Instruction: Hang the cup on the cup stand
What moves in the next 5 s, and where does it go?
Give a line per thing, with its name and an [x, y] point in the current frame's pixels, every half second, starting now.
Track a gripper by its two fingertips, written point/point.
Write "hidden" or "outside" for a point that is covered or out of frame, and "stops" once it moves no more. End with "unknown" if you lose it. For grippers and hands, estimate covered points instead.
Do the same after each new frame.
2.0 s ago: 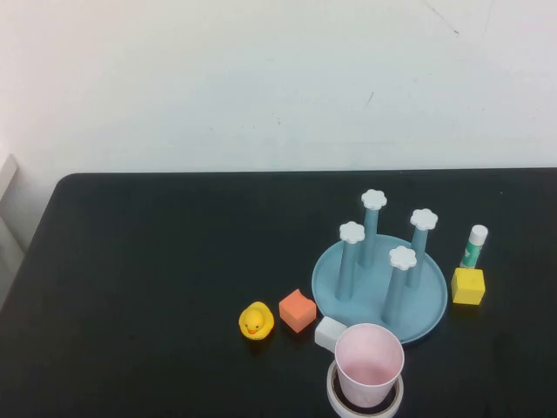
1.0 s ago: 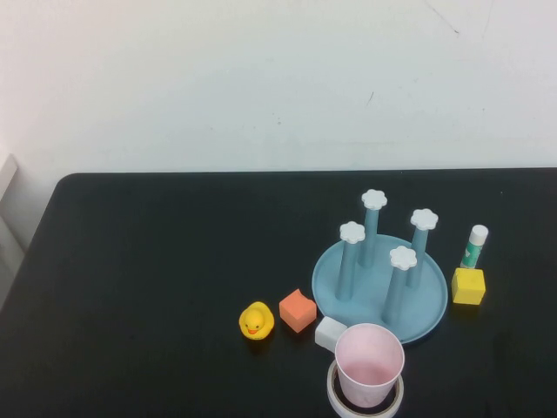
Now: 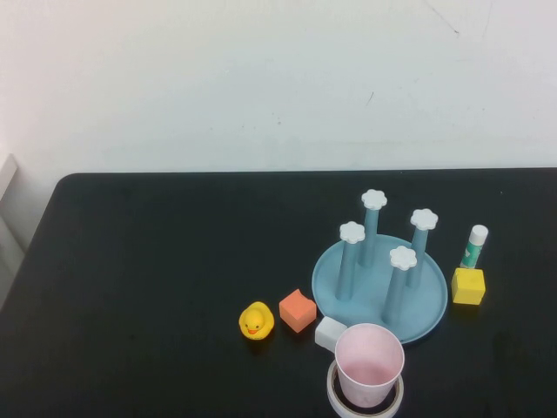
pink cup: [369, 365] [369, 365] [369, 365] [369, 365] [369, 365] [369, 365] [369, 365] [369, 346] [372, 327] [315, 353] [296, 263]
robot's left gripper: outside outside outside [102, 323]/[102, 323] [257, 350]/[257, 350] [332, 340]/[358, 372] [355, 349]/[387, 377] [368, 368]/[370, 369] [375, 321]/[376, 322] [308, 330]/[309, 331] [282, 238]/[283, 239]

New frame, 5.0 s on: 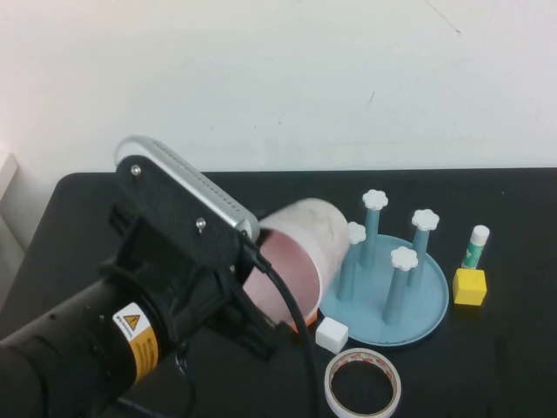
pink cup: [296, 263] [241, 210] [239, 207] [238, 208] [238, 209] [238, 209] [227, 205] [227, 205] [227, 205] [225, 205] [218, 216]
robot's left gripper: [282, 238]/[283, 239] [218, 186]/[218, 186] [218, 186]/[218, 186] [218, 186]/[218, 187] [217, 186]/[218, 186] [217, 186]/[218, 186] [206, 180]/[207, 180] [206, 180]/[207, 180] [206, 180]/[207, 180] [204, 179]/[205, 180] [200, 195]/[201, 196]
robot's right gripper: outside [500, 345]/[509, 333] [361, 248]/[366, 282] [292, 153]/[304, 197] [265, 168]/[281, 206] [261, 173]/[278, 203] [270, 166]/[285, 197] [289, 154]/[310, 180] [274, 164]/[289, 207] [256, 156]/[263, 187] [262, 170]/[270, 180]

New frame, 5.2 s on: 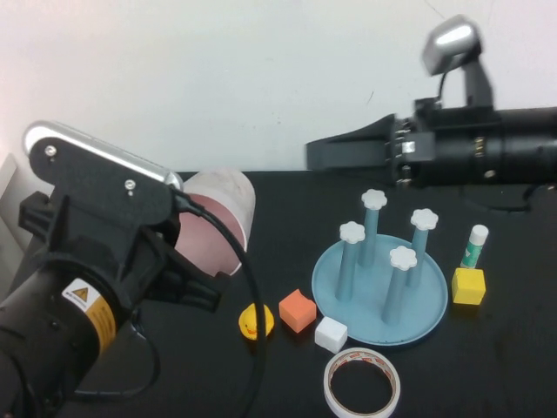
pink cup: [214, 223] [216, 206] [218, 197] [218, 199] [219, 204] [222, 209] [252, 192] [298, 160] [341, 134] [363, 162] [378, 182]
robot's left gripper: [194, 206]/[194, 206] [194, 168]/[195, 169] [195, 170]/[196, 170] [200, 173]/[201, 174] [215, 186]/[215, 187] [214, 186]/[214, 187] [183, 175]/[228, 208] [159, 178]/[212, 206] [76, 313]/[77, 313] [79, 354]/[79, 354] [77, 350]/[77, 350]
robot's right gripper: [302, 154]/[306, 156] [275, 158]/[281, 182] [242, 167]/[257, 228] [216, 123]/[235, 187] [187, 162]/[209, 224] [186, 164]/[206, 221] [200, 160]/[220, 210] [264, 130]/[278, 163] [313, 137]/[328, 108] [339, 168]/[365, 137] [348, 197]/[374, 169]

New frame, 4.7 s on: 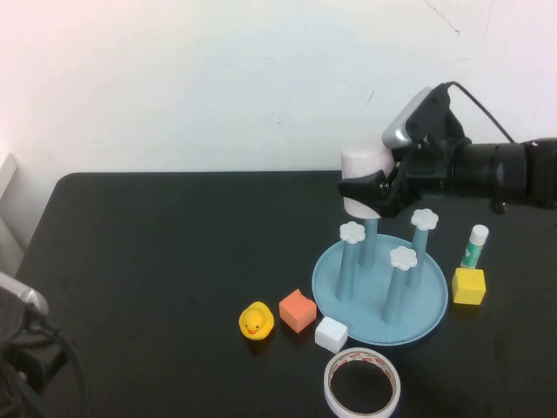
pink cup: [370, 180] [384, 184] [387, 187] [374, 215] [372, 226] stops
robot's left gripper: [77, 351]/[77, 351] [71, 346]/[71, 347] [40, 397]/[40, 397] [31, 394]/[31, 394] outside outside stops
robot's right gripper: [344, 186]/[370, 157] [357, 192]/[385, 167] [364, 185]/[391, 164] [360, 190]/[386, 166] [436, 110]/[436, 109] [522, 144]/[522, 143] outside outside outside outside outside

